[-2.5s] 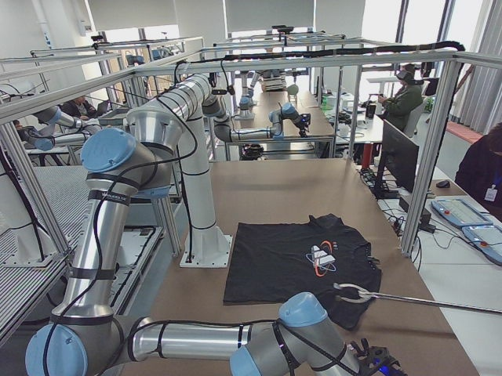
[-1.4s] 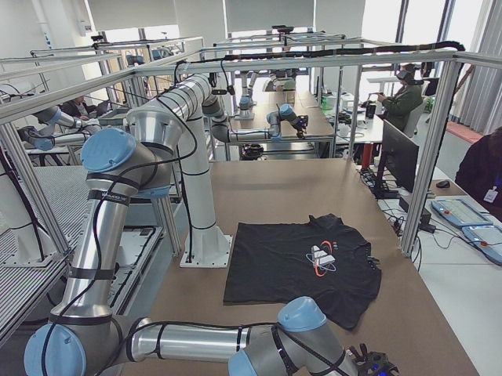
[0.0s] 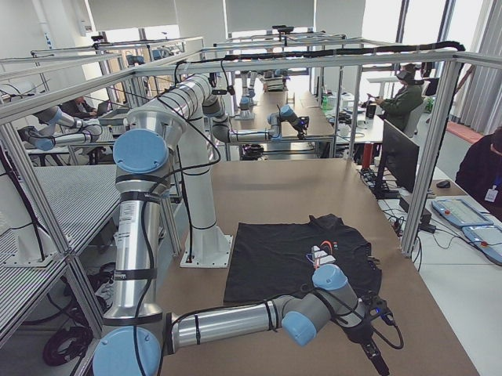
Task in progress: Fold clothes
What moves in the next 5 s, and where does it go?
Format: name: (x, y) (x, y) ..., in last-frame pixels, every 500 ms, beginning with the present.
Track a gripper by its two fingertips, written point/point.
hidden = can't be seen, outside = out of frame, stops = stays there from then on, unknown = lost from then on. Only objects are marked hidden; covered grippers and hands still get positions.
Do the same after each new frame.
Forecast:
left gripper: (302, 140)/(304, 139) (302, 141)/(305, 140) (303, 142)/(305, 141) (303, 142)/(305, 141) (303, 142)/(305, 141) (303, 142)/(305, 141) (303, 143)/(305, 142) (303, 144)/(306, 143) (304, 145)/(306, 144) (305, 147)/(307, 146) (311, 157)/(313, 156)
right gripper: (384, 374)/(389, 373) (373, 358)/(378, 356) (362, 340)/(366, 339) (358, 333)/(361, 331) (354, 327)/(356, 326) (350, 319)/(352, 318) (345, 302)/(347, 302) (341, 286)/(342, 285) (336, 272)/(338, 271) (334, 272)/(336, 271) (334, 276)/(337, 274)

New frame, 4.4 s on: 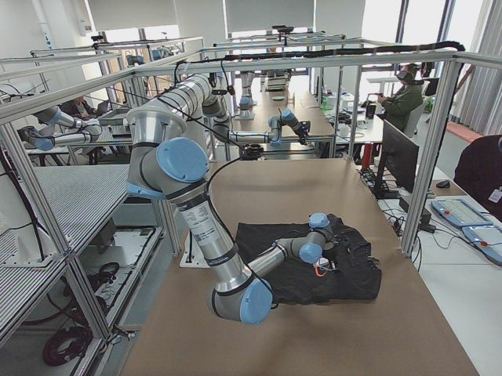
left gripper: (304, 145)/(306, 144) (310, 155)/(312, 154) (316, 167)/(318, 165) (325, 189)/(327, 188) (331, 206)/(333, 205) (332, 212)/(333, 210) stops
right gripper: (334, 271)/(336, 270) (334, 275)/(337, 274) (334, 279)/(337, 277) (334, 281)/(337, 279) (334, 281)/(338, 280) (336, 280)/(339, 279) (336, 280)/(339, 279) (336, 280)/(339, 279) (336, 283)/(340, 283) (336, 288)/(341, 289) (336, 290)/(341, 291)

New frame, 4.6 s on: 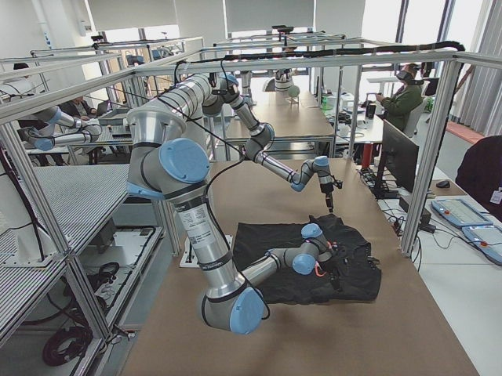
left gripper: (330, 213)/(333, 211) (331, 215)/(333, 213) (332, 216)/(333, 215) (332, 217)/(333, 216) (332, 216)/(333, 216) (333, 216)/(333, 216) (330, 210)/(331, 210) (326, 205)/(327, 205) (328, 216)/(328, 216) (330, 225)/(330, 225) (335, 229)/(336, 228)

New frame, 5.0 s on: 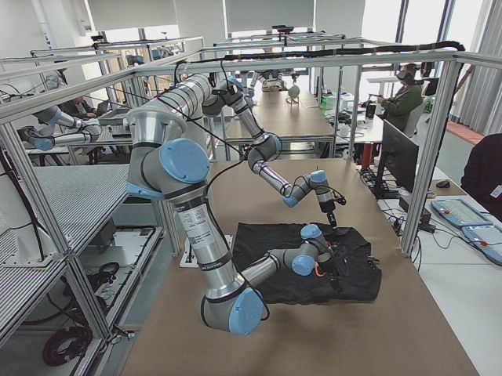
left gripper: (335, 229)/(336, 228) (321, 225)/(323, 224) (307, 221)/(309, 219) (296, 219)/(298, 217) (287, 218)/(289, 216) (278, 216)/(281, 215) (276, 216)/(278, 215) (276, 216)/(278, 215) (269, 218)/(272, 216) (258, 220)/(261, 218) (247, 222)/(250, 220)
right gripper: (336, 291)/(340, 292) (317, 283)/(322, 285) (299, 275)/(304, 278) (276, 278)/(283, 279) (251, 289)/(259, 285) (227, 299)/(235, 291) (222, 300)/(228, 294) (223, 299)/(227, 295) (224, 298)/(226, 296) stops

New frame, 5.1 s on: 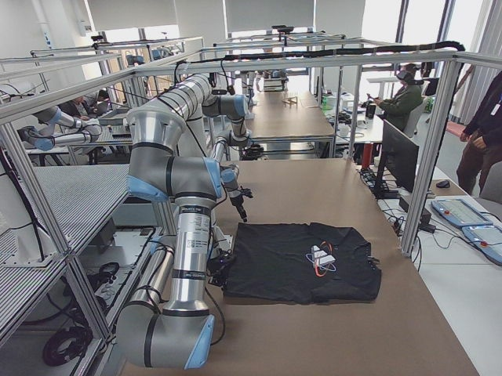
black T-shirt: (303, 263) (303, 263) (303, 263) (303, 263) (303, 263) (302, 261) (309, 260) (319, 259) (325, 259) (330, 259) (334, 259)
left gripper: (245, 222)/(247, 221) (243, 223)/(245, 222) (241, 224)/(242, 223) (240, 223)/(241, 223) (240, 222)/(241, 222) (239, 217)/(240, 217) (256, 207)/(257, 207) (280, 197)/(281, 197) (296, 197)/(297, 197) (311, 198)/(312, 198) (326, 200)/(327, 200)
right gripper: (224, 295)/(224, 294) (224, 295)/(224, 294) (224, 295)/(224, 294) (224, 295)/(224, 294) (224, 295)/(224, 294) (223, 290)/(224, 290) (246, 280)/(247, 280) (277, 268)/(278, 268) (303, 269)/(305, 269) (329, 272)/(331, 271) (355, 275)/(357, 274)

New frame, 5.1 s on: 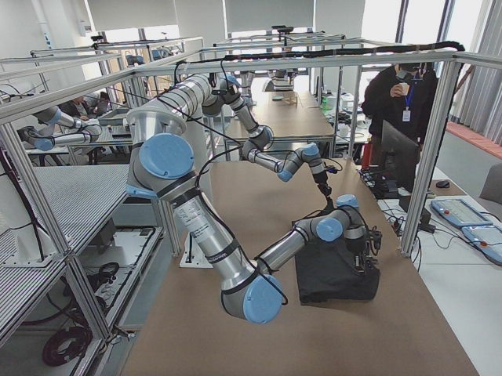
left gripper: (329, 201)/(330, 201) (340, 208)/(341, 208) (341, 207)/(344, 208) (342, 204)/(347, 206) (344, 197)/(350, 199) (346, 194)/(353, 196) stops
right gripper: (362, 276)/(363, 275) (366, 281)/(368, 280) (368, 280)/(372, 280) (367, 279)/(372, 281) (342, 283)/(350, 287) (325, 289)/(334, 294) (311, 298)/(320, 300) (299, 305)/(307, 306) (299, 299)/(302, 299) (295, 294)/(297, 295) (293, 291)/(295, 292)

